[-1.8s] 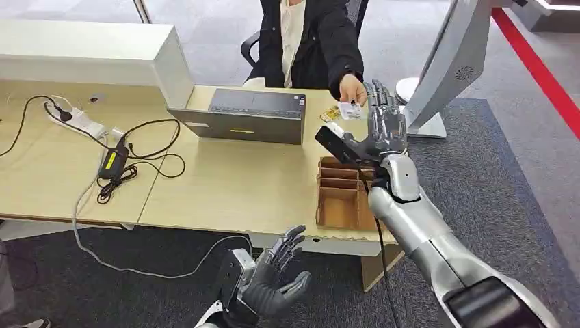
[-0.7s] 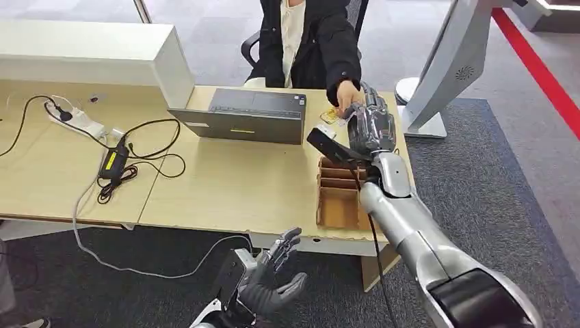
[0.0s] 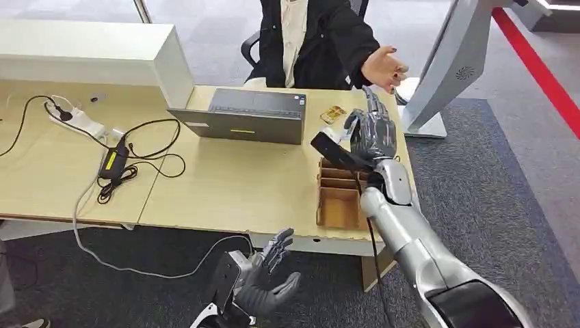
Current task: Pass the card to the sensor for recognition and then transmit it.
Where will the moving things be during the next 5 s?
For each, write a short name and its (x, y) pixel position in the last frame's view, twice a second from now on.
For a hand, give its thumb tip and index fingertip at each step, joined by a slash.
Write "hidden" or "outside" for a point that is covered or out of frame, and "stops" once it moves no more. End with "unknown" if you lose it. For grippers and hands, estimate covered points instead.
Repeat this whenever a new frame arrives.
white ID card: (350, 132) (416, 169) (427, 183) (431, 200) (420, 213) (416, 211) (408, 179) (399, 139) (386, 105) (358, 95) (355, 102)
left robot hand: (298, 275)/(292, 231) (283, 276)/(275, 234) (284, 276)/(276, 233) (285, 275)/(276, 233) (285, 277)/(278, 234) (288, 280)/(282, 236) (293, 280)/(289, 235) (299, 280)/(297, 232) (306, 279)/(306, 230) (316, 279)/(317, 230) (320, 279)/(319, 230)
right robot hand: (346, 128)/(353, 114) (413, 168)/(420, 156) (425, 182)/(433, 171) (430, 201)/(439, 191) (421, 213)/(429, 204) (417, 212)/(425, 201) (409, 179)/(416, 167) (400, 140)/(405, 125) (386, 104)/(390, 88) (358, 92)/(362, 76) (359, 106)/(365, 86)
human hand on the right: (394, 49)/(407, 69) (369, 87)/(379, 100) (346, 101)/(353, 110) (327, 111)/(331, 118) (326, 111)/(331, 118) (326, 112)/(332, 119) (331, 100)/(342, 111) (336, 85)/(355, 101) (339, 73)/(362, 92) (335, 76)/(351, 92) (347, 88)/(358, 99)

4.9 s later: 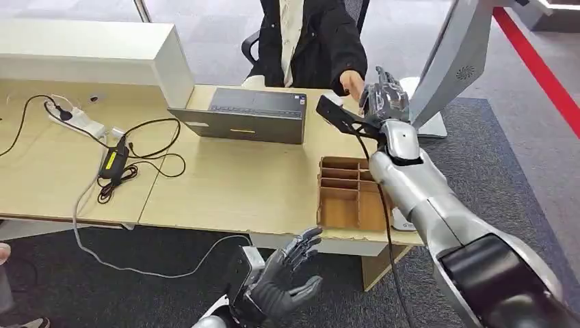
white ID card: (356, 104) (348, 94) (341, 84) (336, 96) (332, 113) (331, 117) (332, 115) (331, 117) (335, 113) (341, 109) (344, 106)
left robot hand: (320, 278)/(320, 230) (319, 280)/(317, 232) (317, 282)/(315, 233) (310, 281)/(306, 234) (301, 279)/(297, 235) stops
right robot hand: (360, 105)/(365, 88) (355, 112)/(366, 80) (351, 119)/(366, 71) (350, 144)/(366, 93) (350, 173)/(367, 122) (368, 181)/(383, 131) (383, 183)/(397, 135) (382, 183)/(397, 135) (380, 180)/(393, 143) (378, 176)/(390, 153) (378, 170)/(388, 158)
human hand on the right: (346, 88)/(358, 100) (348, 87)/(356, 96) (350, 85)/(354, 93) (342, 94)/(348, 101) (331, 105)/(341, 113) (331, 107)/(341, 114) (333, 105)/(341, 113) (331, 107)/(340, 114) (334, 104)/(343, 111) (338, 100)/(348, 108) (345, 96)/(355, 105)

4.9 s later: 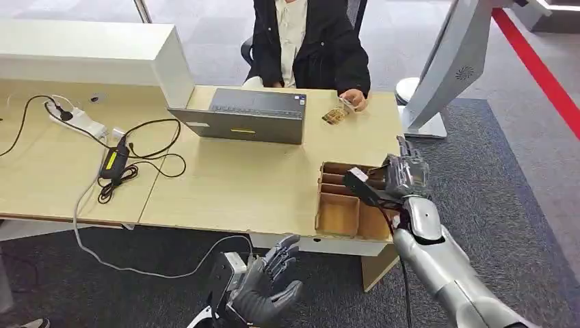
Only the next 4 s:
white ID card: (345, 105) (340, 109) (334, 112) (329, 116) stops
gold patterned card: (381, 174) (385, 158) (388, 141) (392, 125) (377, 101) (362, 97) (357, 103) (349, 108) (341, 111)
left robot hand: (300, 284)/(298, 237) (302, 284)/(301, 237) (304, 284)/(304, 236) (306, 285)/(307, 236) (315, 281)/(318, 234) (316, 272)/(324, 234) (308, 265)/(324, 235) (295, 258)/(314, 234) (282, 253)/(300, 233)
right robot hand: (377, 173)/(387, 161) (381, 158)/(390, 143) (385, 143)/(394, 125) (389, 128)/(397, 107) (374, 101)/(382, 77) (361, 99)/(370, 72) (356, 111)/(369, 71) (336, 119)/(361, 68) (311, 123)/(352, 65)
human hand on the right: (341, 97)/(352, 105) (360, 91)/(367, 102) (380, 84)/(383, 100) (400, 78)/(399, 97) (387, 89)/(384, 112) (366, 92)/(370, 111) (360, 97)/(366, 111) (352, 102)/(358, 112) (344, 106)/(351, 112)

